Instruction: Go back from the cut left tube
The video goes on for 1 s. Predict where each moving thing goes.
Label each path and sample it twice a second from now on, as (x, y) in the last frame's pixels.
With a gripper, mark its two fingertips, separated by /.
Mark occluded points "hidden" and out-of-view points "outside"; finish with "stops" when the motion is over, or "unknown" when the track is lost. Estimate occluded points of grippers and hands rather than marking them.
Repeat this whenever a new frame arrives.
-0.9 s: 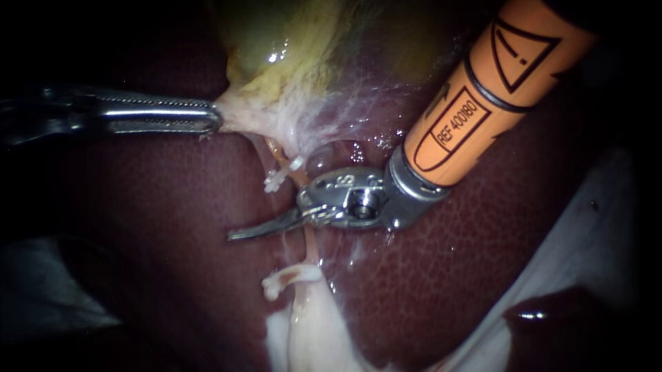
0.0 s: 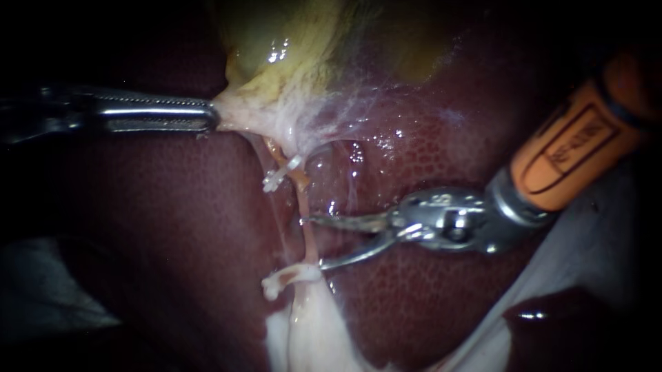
white surgical clip: (283, 174) (288, 176) (301, 179)
left gripper: (218, 111)/(217, 125) (223, 114)/(222, 129) (243, 120)/(242, 135)
right gripper: (306, 218)/(322, 267) (391, 186)/(396, 243) (426, 174)/(427, 234)

